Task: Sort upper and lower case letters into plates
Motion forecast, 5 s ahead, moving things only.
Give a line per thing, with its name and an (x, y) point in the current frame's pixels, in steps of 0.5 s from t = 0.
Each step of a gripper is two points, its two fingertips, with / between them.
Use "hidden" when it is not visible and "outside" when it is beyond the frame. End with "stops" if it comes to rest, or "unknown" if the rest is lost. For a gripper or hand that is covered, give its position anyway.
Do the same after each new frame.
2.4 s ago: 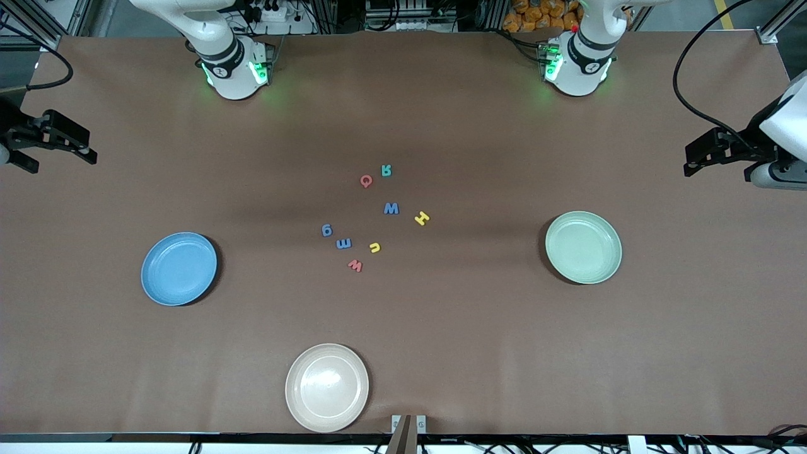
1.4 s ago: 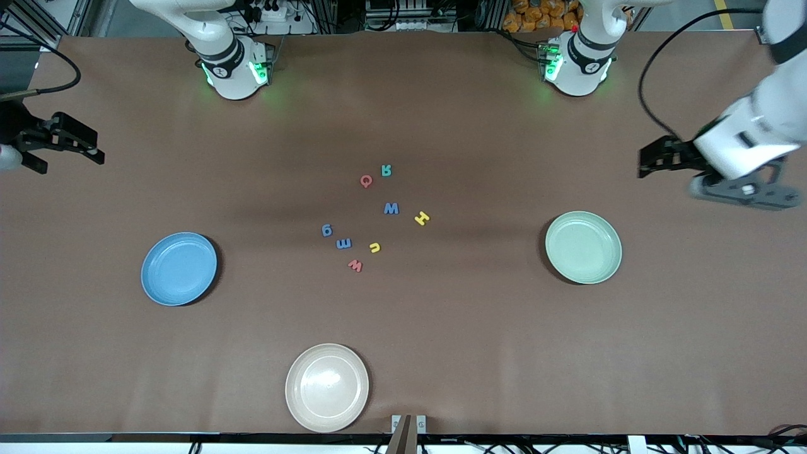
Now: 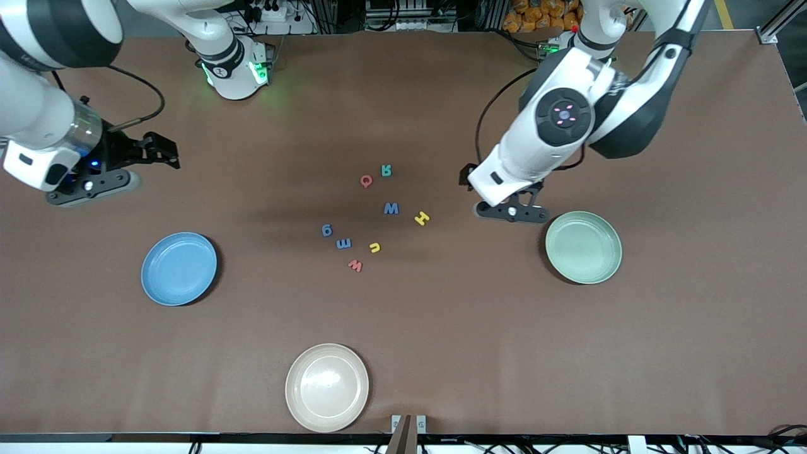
robot's left gripper: (471, 188)/(512, 192) (447, 199)/(486, 195) (426, 207)/(460, 194) (412, 216)/(439, 196) (409, 221)/(432, 199) (407, 225)/(429, 203) (409, 226)/(430, 204) (411, 228)/(431, 208) (413, 227)/(429, 209) (413, 225)/(428, 210) (416, 222)/(423, 215)
robot's right gripper: (132, 178)/(176, 165) (138, 188)/(181, 173) (178, 221)/(217, 205) (201, 226)/(238, 209) (224, 234)/(260, 217) (258, 234)/(293, 222) (268, 231)/(302, 220) (287, 234)/(321, 226) (293, 234)/(325, 228) (300, 236)/(331, 231) (307, 232)/(338, 227)

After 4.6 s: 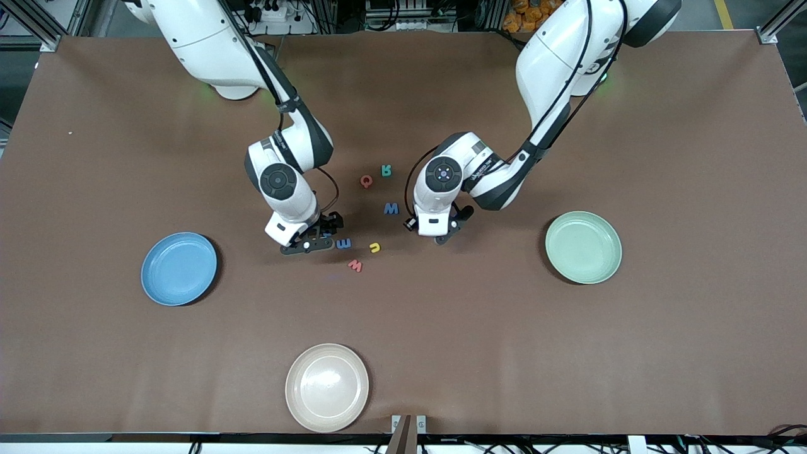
robot's left gripper: (414, 224)/(427, 211) (416, 223)/(423, 215) (415, 231)/(423, 223) (427, 234)/(436, 228) (468, 235)/(479, 230) (510, 234)/(522, 229) (546, 233)/(559, 229) (587, 235)/(600, 232) (599, 240)/(611, 237) (583, 246)/(595, 243) (583, 246)/(595, 243)
robot's right gripper: (302, 235)/(333, 230) (307, 232)/(338, 227) (307, 232)/(339, 227) (308, 231)/(339, 226) (320, 231)/(331, 229) (317, 234)/(326, 233) (270, 245)/(280, 245) (196, 258)/(206, 258) (157, 256)/(175, 257) (186, 255)/(219, 260) (244, 245)/(275, 256)

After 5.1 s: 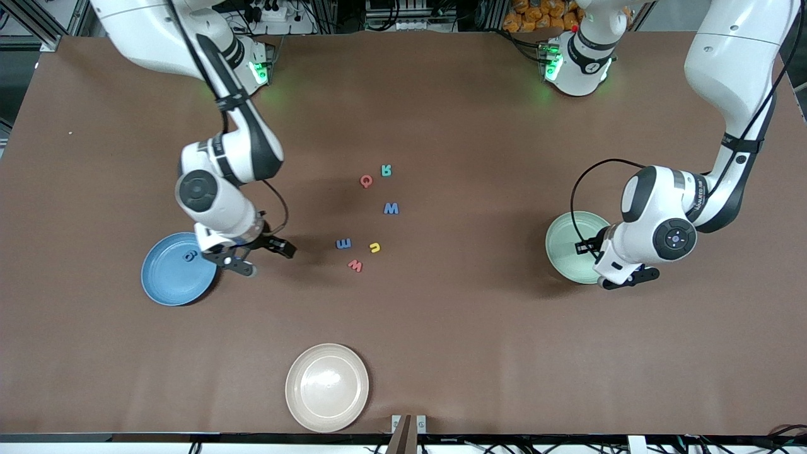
blue lowercase m: (343, 243) (343, 243) (343, 243) (343, 243) (343, 243) hidden hidden hidden hidden (280, 272) hidden
robot's left gripper: (583, 246)/(595, 243) (577, 247)/(603, 241) (569, 248)/(602, 239) (553, 246)/(586, 237) (533, 243)/(566, 233) (506, 236)/(536, 225) (487, 234)/(514, 220) (460, 228)/(484, 211) (445, 221)/(465, 200) (426, 220)/(439, 194) (405, 221)/(415, 193)
robot's right gripper: (257, 243)/(288, 254) (294, 236)/(320, 254) (320, 225)/(338, 250) (334, 226)/(345, 254) (336, 227)/(345, 255) (339, 226)/(348, 254) (343, 235)/(348, 249) (340, 241)/(345, 250) (320, 255)/(325, 263) (263, 271)/(269, 278) (208, 276)/(216, 281)

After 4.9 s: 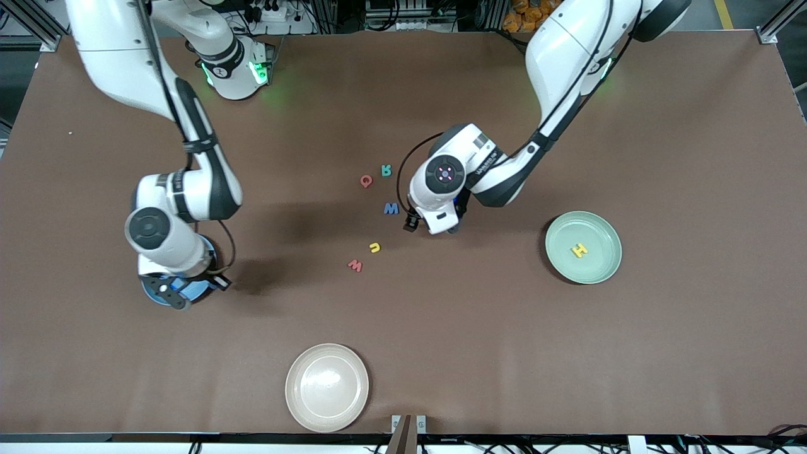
robot's left gripper: (408, 221)/(419, 193) (397, 226)/(402, 195) (390, 230)/(391, 200) (387, 224)/(388, 195) (387, 223)/(388, 195) (387, 222)/(388, 199) (387, 219)/(388, 208) (399, 225)/(401, 214) (428, 232)/(430, 220) (460, 237)/(465, 226) (504, 242)/(511, 231)
robot's right gripper: (213, 276)/(221, 282) (187, 273)/(195, 278) (167, 271)/(193, 281) (206, 269)/(237, 279) (225, 263)/(256, 276) (236, 259)/(267, 272) (264, 259)/(294, 272) (292, 254)/(322, 269) (320, 241)/(347, 260) (341, 235)/(362, 260) (364, 227)/(379, 255)

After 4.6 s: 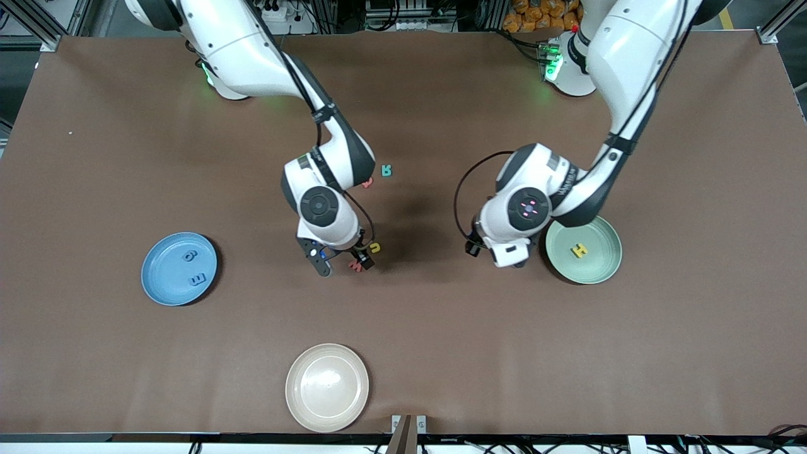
blue uppercase W: hidden hidden (556, 239) (573, 239) (578, 239) (568, 241) hidden hidden hidden hidden (566, 241)
robot's left gripper: (472, 239)/(477, 227) (516, 243)/(524, 233) (553, 248)/(561, 238) (565, 245)/(574, 236) (573, 243)/(583, 235) (565, 248)/(586, 231) (552, 248)/(578, 226) (536, 240)/(563, 217) (505, 228)/(532, 203) (462, 212)/(490, 188) (414, 186)/(443, 166)
robot's right gripper: (348, 232)/(366, 259) (367, 228)/(381, 256) (367, 234)/(380, 262) (367, 234)/(379, 263) (367, 236)/(378, 261) (373, 244)/(377, 254) (373, 246)/(376, 254) (357, 255)/(361, 263) (315, 254)/(322, 262) (243, 247)/(250, 253) (180, 248)/(189, 252)

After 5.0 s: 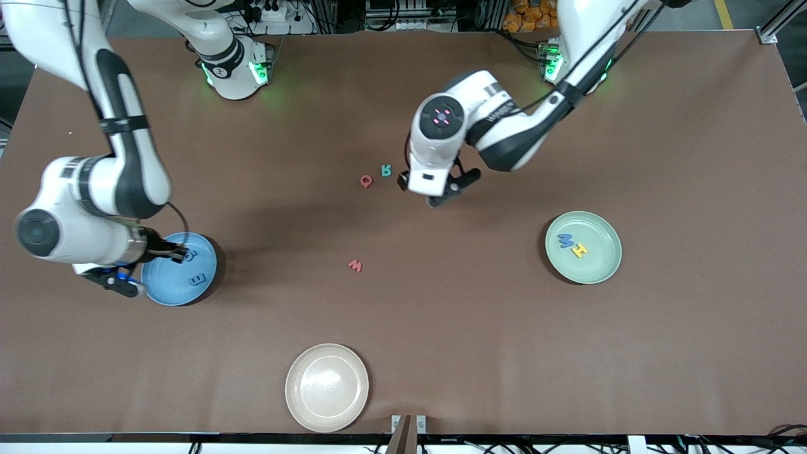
robot's left gripper: (411, 184)/(440, 165) (388, 167)/(419, 154) (380, 164)/(411, 157) (380, 167)/(409, 162) (380, 170)/(406, 167) (378, 170)/(402, 167) (380, 172)/(401, 169) (384, 173)/(393, 172) (392, 192)/(401, 190) (409, 217)/(419, 214) (450, 241)/(460, 238)
robot's right gripper: (176, 248)/(185, 251) (151, 246)/(173, 253) (144, 246)/(178, 256) (168, 250)/(201, 262) (210, 252)/(242, 266) (245, 251)/(277, 264) (267, 254)/(299, 267) (290, 257)/(320, 273) (299, 260)/(328, 277) (331, 258)/(360, 273) (343, 259)/(371, 273)

